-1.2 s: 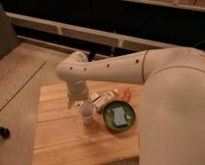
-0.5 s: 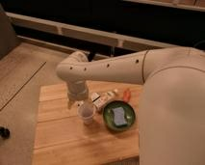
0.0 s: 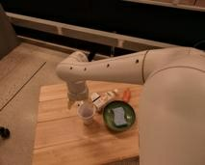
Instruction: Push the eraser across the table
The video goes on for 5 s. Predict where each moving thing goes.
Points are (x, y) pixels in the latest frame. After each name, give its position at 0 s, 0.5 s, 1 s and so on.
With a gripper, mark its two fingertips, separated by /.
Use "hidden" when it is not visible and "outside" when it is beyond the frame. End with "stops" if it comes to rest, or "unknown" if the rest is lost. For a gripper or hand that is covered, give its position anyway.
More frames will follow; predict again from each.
robot's right gripper: (71, 109)/(91, 106) (71, 109)/(91, 106) (76, 109)/(87, 107) (86, 97)/(87, 97) (91, 90)/(93, 90) (91, 92)/(92, 92) (88, 92)/(89, 91) (89, 95)/(90, 95) (94, 101)/(95, 100) (90, 100)/(91, 99) (91, 103)/(92, 102)

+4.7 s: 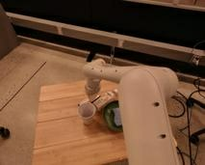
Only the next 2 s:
black and white eraser: (89, 100) (89, 100) (88, 99) (83, 93) (82, 91)
robot's right gripper: (90, 100)/(91, 100) (91, 103)/(92, 103) (90, 101)/(91, 100) (86, 92)/(86, 91) (85, 86)/(85, 86)

